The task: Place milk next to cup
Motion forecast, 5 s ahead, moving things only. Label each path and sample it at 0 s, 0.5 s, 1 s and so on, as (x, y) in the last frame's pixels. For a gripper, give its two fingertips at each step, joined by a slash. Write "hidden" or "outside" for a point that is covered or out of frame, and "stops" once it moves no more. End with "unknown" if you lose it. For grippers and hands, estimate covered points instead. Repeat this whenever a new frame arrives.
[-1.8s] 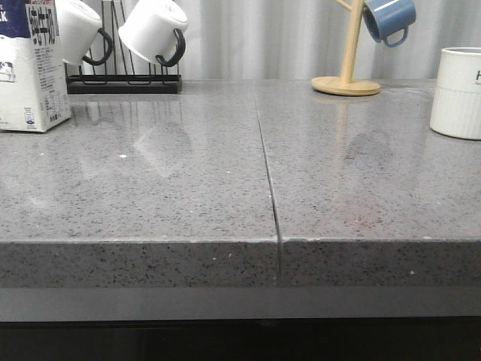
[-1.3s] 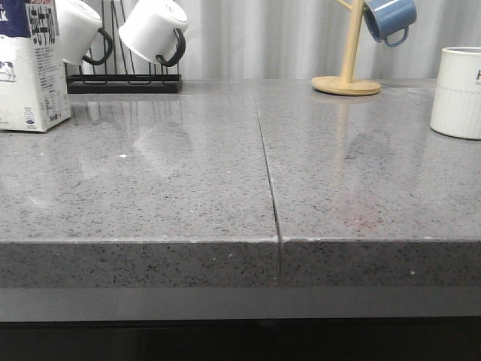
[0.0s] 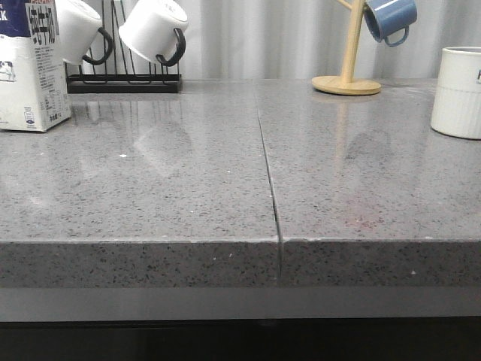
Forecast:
white HOME mug: (470, 93) (457, 81) (444, 69) (417, 62) (338, 79) (275, 93) stops
robot's right gripper: outside outside outside (425, 64)/(427, 64) (309, 87)/(311, 87) (301, 96)/(311, 96) (300, 87)/(313, 87) (336, 94)/(351, 94) (465, 32)/(465, 32) outside outside

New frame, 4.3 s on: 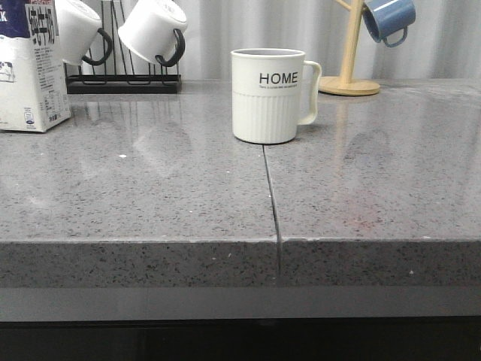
blue and white milk carton: (28, 60) (28, 60) (28, 60) (28, 59) (27, 57) (27, 56) (75, 39) (123, 23) (183, 45) (196, 60) (197, 62)
robot's left gripper: outside outside outside outside outside outside/(35, 8) outside/(32, 16) outside outside (173, 8)/(216, 2) (158, 6)/outside

